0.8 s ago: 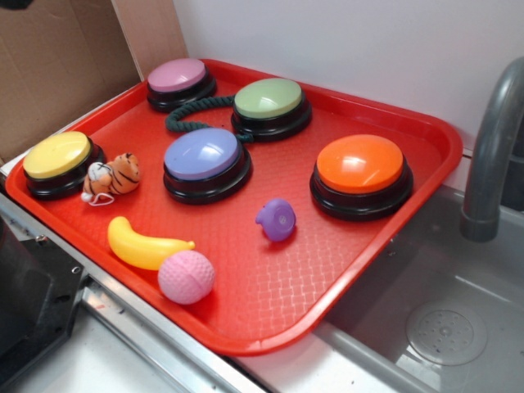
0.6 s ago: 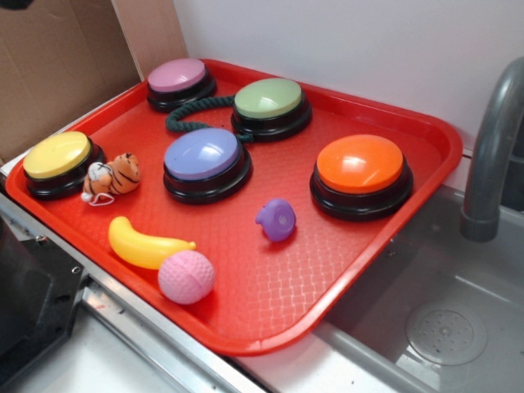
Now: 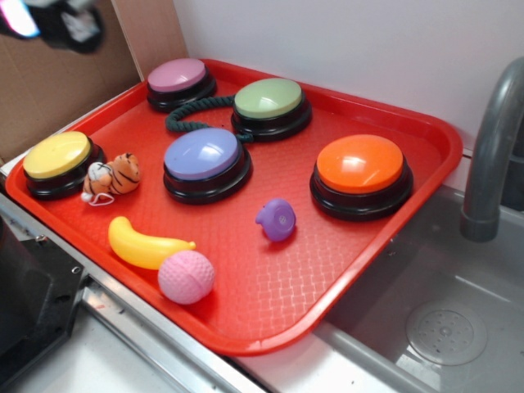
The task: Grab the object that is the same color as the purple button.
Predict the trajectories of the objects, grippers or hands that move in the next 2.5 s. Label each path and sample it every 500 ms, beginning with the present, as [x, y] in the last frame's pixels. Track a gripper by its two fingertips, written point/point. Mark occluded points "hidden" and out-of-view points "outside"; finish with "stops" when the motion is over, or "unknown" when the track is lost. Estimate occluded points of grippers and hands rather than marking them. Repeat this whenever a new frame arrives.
small purple rubber duck: [277, 219] [277, 219] [277, 219] [274, 219] [259, 212] [207, 129]
robot's right gripper: [45, 37]/[92, 44] [183, 119]/[252, 127] [231, 185]/[299, 191] [253, 224]/[304, 228] [256, 214]/[294, 221] [184, 115]/[217, 121]

